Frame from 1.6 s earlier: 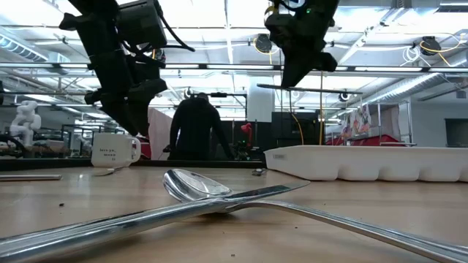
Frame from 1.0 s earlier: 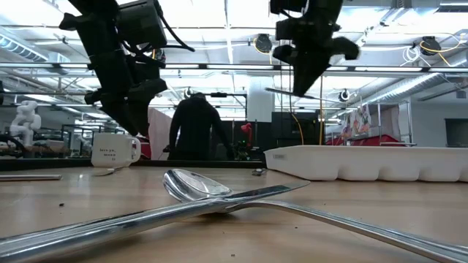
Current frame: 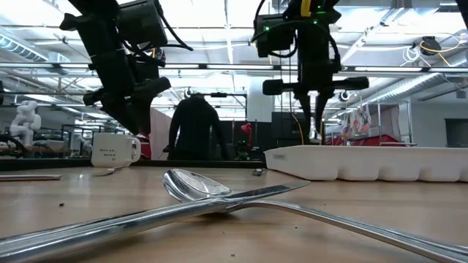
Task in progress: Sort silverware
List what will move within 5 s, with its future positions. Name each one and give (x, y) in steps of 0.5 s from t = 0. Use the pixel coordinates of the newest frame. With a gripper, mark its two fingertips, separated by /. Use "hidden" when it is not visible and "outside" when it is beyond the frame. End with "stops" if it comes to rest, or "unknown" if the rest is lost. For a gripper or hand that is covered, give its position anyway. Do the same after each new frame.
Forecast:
silver table knife: (314, 135) (312, 140) (309, 145) (306, 150) hidden hidden hidden hidden hidden hidden hidden
robot's left gripper: (138, 134)/(148, 134) (138, 134)/(149, 133) (138, 134)/(149, 133) (138, 133)/(149, 133) (138, 133)/(149, 133) (138, 133)/(149, 133) (179, 121)/(190, 113) (224, 97)/(224, 97) (250, 126)/(250, 126) (261, 152)/(261, 152) (257, 156)/(257, 156)
robot's right gripper: (312, 132)/(312, 132) (300, 132)/(300, 132) (300, 148)/(300, 148) (301, 158)/(301, 158) (308, 165)/(304, 165) (308, 165)/(302, 165) (279, 112)/(274, 110) (304, 20)/(303, 19) outside (319, 0)/(318, 1) (319, 0)/(318, 1)

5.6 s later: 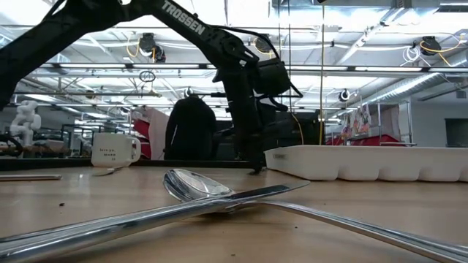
silver table knife: (257, 172) (220, 173) (182, 180) stops
robot's left gripper: (256, 173)/(256, 173) (213, 182)/(213, 182) (180, 192)/(180, 192) (198, 94)/(198, 94) outside outside outside outside outside outside outside
robot's right gripper: (319, 0)/(318, 1) outside outside outside (255, 41)/(251, 43) (215, 121)/(210, 120) (216, 177)/(207, 175) (191, 146)/(183, 142) (167, 136)/(158, 128) (203, 153)/(173, 138) (207, 182)/(174, 167)

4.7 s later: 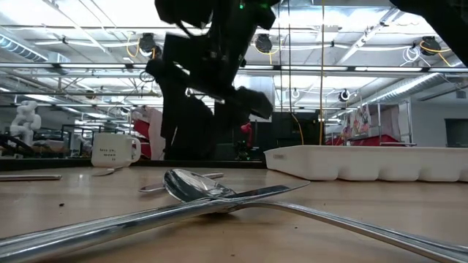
silver table knife: (182, 183) (182, 183) (182, 183) (179, 182) (186, 174) (208, 146) (236, 121) (254, 115) (275, 93) (303, 100) (306, 132)
robot's right gripper: (199, 154)/(166, 137) (212, 192)/(180, 180) (218, 214)/(203, 211) (216, 206)/(216, 206) (217, 176)/(217, 176) (224, 141)/(224, 141) (261, 122)/(261, 122) (266, 114)/(266, 114) (264, 93)/(264, 93) (291, 91)/(291, 91) (300, 135)/(300, 135)

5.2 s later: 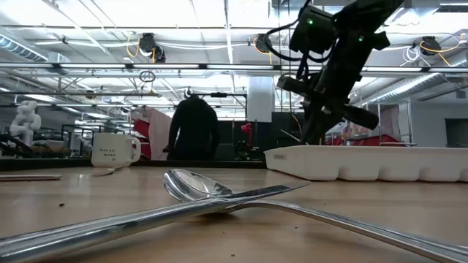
robot's left gripper: outside outside outside (140, 1)/outside (161, 4)/(162, 2) (182, 32)/(183, 30) (191, 31)/(193, 29) (190, 30)/(192, 28) (193, 38)/(194, 36) stops
robot's right gripper: (303, 145)/(303, 145) (300, 166)/(300, 166) (297, 165)/(305, 168) (312, 87)/(322, 98) outside outside outside outside outside outside outside

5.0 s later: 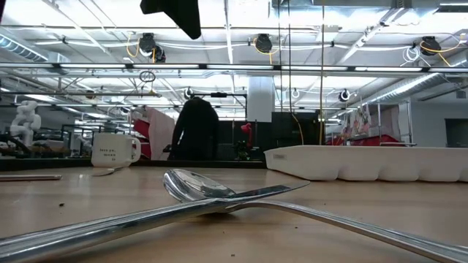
silver fork: hidden hidden hidden (429, 110) (446, 135) (431, 145) (416, 151) hidden hidden hidden hidden
robot's left gripper: (194, 40)/(196, 38) (195, 40)/(197, 39) (197, 40)/(199, 39) (197, 39)/(199, 37) (208, 39)/(210, 38) (210, 39)/(212, 38) (209, 39)/(212, 38) (210, 40)/(212, 39) (210, 40)/(212, 39) (210, 40)/(212, 39) (163, 28)/(164, 25)
robot's right gripper: outside outside (439, 115)/(439, 115) (434, 109)/(434, 109) (433, 129)/(433, 129) (429, 144)/(429, 144) (427, 156)/(427, 156) (428, 159)/(428, 159) (434, 160)/(419, 162) (400, 143)/(382, 143) (320, 34)/(305, 41)

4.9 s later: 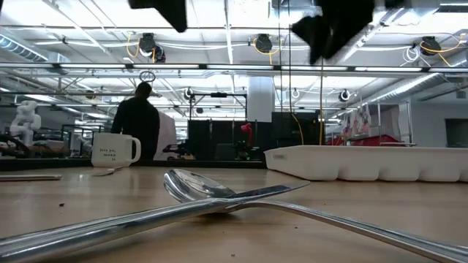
silver table knife: (150, 220) (150, 220) (150, 220) (150, 220) (150, 220) (158, 211) (181, 160) (205, 109) (261, 75) (324, 78) (331, 93)
silver spoon: (309, 215) (309, 215) (309, 215) (309, 215) (309, 215) (311, 216) (302, 217) (293, 219) (288, 220) stops
robot's left gripper: (180, 33)/(182, 31) outside outside outside outside outside outside outside outside outside outside
robot's right gripper: (328, 65)/(315, 69) (324, 37)/(291, 50) (306, 90)/(252, 109) (278, 167)/(223, 160) (319, 215)/(256, 198) (305, 244)/(291, 238) (285, 218)/(285, 218) (258, 128)/(258, 128) (283, 33)/(283, 33) (344, 39)/(344, 39) (332, 52)/(332, 52)

